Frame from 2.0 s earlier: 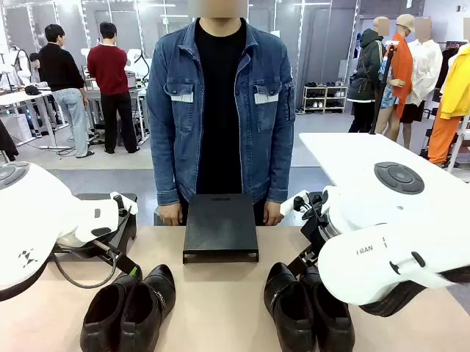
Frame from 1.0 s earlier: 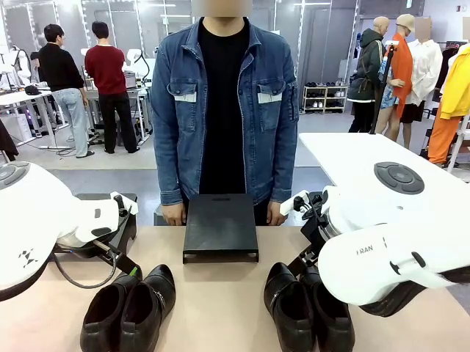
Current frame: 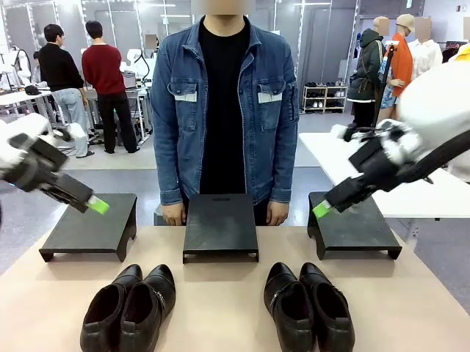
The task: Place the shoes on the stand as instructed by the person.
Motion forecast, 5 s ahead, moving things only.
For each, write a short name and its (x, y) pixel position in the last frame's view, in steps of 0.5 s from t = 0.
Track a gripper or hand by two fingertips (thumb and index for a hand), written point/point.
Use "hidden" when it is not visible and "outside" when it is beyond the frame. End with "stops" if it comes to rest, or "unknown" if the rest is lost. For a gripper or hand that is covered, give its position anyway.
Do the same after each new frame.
hand on the left: (184, 221)/(179, 225) (185, 221)/(180, 224) (187, 218)/(181, 222) (193, 210)/(188, 213) (172, 170)/(165, 177) (160, 140)/(153, 149) (185, 158)/(183, 170) (198, 174)/(198, 193) (202, 168)/(201, 187) (205, 165)/(200, 183) (208, 163)/(202, 180)
hand on the right: (268, 221)/(272, 225) (269, 221)/(274, 224) (272, 219)/(277, 223) (278, 220)/(283, 222) (268, 215)/(273, 218) (259, 211)/(264, 214) (260, 211)/(265, 214) (264, 213)/(269, 216) (265, 213)/(270, 216) (276, 213)/(281, 216) (283, 215)/(288, 218)
robot's left gripper: (100, 208)/(86, 208) outside/(6, 206) outside outside outside outside outside outside outside outside (20, 200)/(3, 216)
robot's right gripper: (339, 211)/(320, 212) (417, 222)/(420, 207) outside outside stops

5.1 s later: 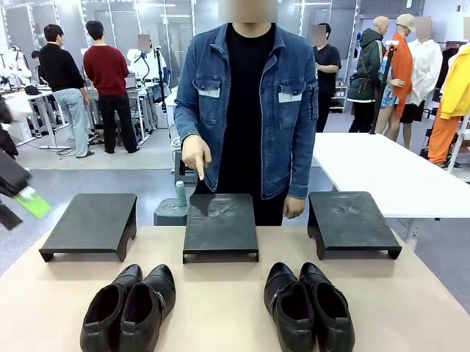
hand on the left: (209, 162)/(202, 180) (203, 161)/(198, 179) (198, 163)/(195, 180) stops
hand on the right: (284, 216)/(289, 219) (271, 216)/(276, 219) (261, 215)/(266, 218) stops
robot's left gripper: (38, 210)/(16, 222) (98, 257)/(59, 254) (115, 281)/(71, 281) (126, 281)/(83, 283) (126, 281)/(83, 283) (127, 290)/(84, 291) (133, 299)/(90, 301) (139, 307)/(96, 309) (141, 313)/(108, 315) (133, 317)/(112, 317) (126, 318)/(122, 319)

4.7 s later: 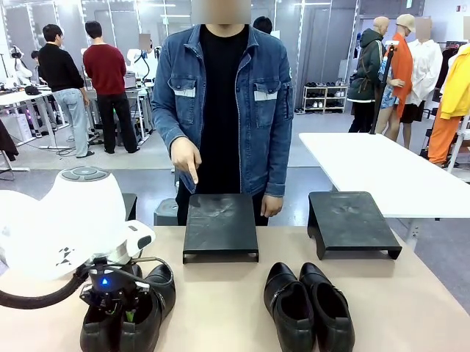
pair of black leather shoes: (128, 309) (128, 309) (127, 272) (162, 238) (198, 203) (217, 195) (221, 195) (222, 197) (221, 204) (220, 212) (220, 214)
robot's left gripper: (130, 318)/(117, 319) (126, 317)/(122, 317) (127, 274)/(123, 274) (161, 242)/(158, 242) (197, 206)/(195, 206) (219, 197)/(217, 197) (222, 200)/(219, 201) (222, 202)/(220, 202) (221, 208)/(219, 208) (221, 214)/(219, 214) (228, 214)/(211, 214)

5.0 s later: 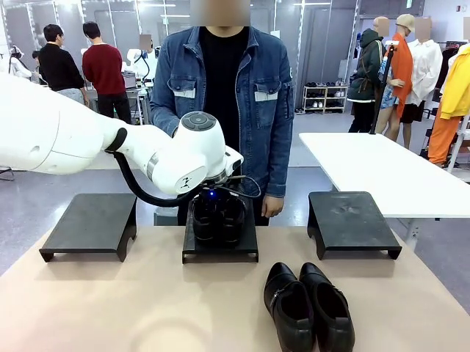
hand on the left: outside outside outside outside (187, 198)/(181, 202) (198, 202)/(192, 207) (199, 201)/(192, 205) (193, 202)/(186, 205) (188, 203)/(183, 208) (187, 203)/(181, 209) (179, 188)/(173, 195)
hand on the right: (262, 214)/(267, 217) (264, 215)/(269, 218) (267, 216)/(272, 219) (273, 217)/(278, 220) (281, 217)/(286, 220) (284, 218)/(289, 221) (280, 217)/(286, 220) (271, 216)/(276, 220) (265, 215)/(270, 218) (262, 213)/(267, 216) (262, 212)/(267, 215)
robot's left gripper: (228, 214)/(211, 214) (231, 210)/(212, 211) (232, 208)/(205, 209) (232, 208)/(205, 209) (232, 208)/(206, 209) (223, 178)/(195, 182) (157, 161)/(135, 178) (58, 195)/(52, 220) outside outside outside

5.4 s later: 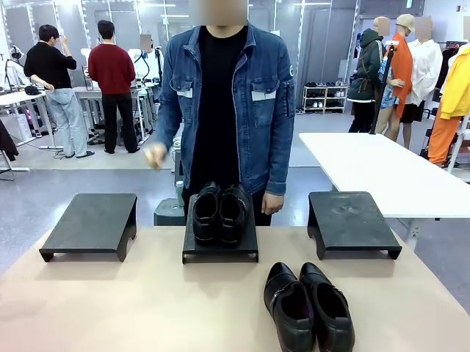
hand on the left: (164, 158)/(157, 168) (154, 165)/(140, 176) (144, 171)/(123, 185) (141, 171)/(116, 187) (143, 168)/(118, 183) (150, 164)/(124, 178) (151, 161)/(124, 175) (151, 163)/(123, 177) (150, 164)/(122, 178) stops
hand on the right: (262, 211)/(267, 214) (260, 211)/(265, 214) (258, 210)/(263, 213) (256, 212)/(261, 215) (258, 215)/(263, 218) (273, 213)/(278, 216) (280, 213)/(286, 216) stops
robot's left gripper: outside outside outside outside outside (16, 210)/(22, 240) (136, 192)/(116, 219) (240, 218)/(203, 235) (267, 240)/(226, 249) (266, 236)/(225, 246) (270, 245)/(227, 253)

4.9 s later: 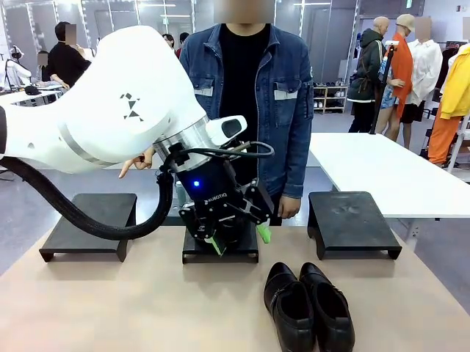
pair of black leather shoes: (309, 309) (309, 309) (309, 309) (309, 309) (309, 309) (309, 309) (309, 309) (309, 309) (308, 309) (298, 289) (283, 255)
robot's left gripper: (267, 239)/(225, 249) (316, 263)/(267, 268) (346, 270)/(299, 273) (360, 285)/(316, 287) (348, 292)/(306, 292) (337, 300)/(298, 298) (329, 312)/(296, 310) (320, 321)/(298, 319) (313, 320)/(309, 320) (307, 296)/(303, 296) (281, 254)/(277, 254)

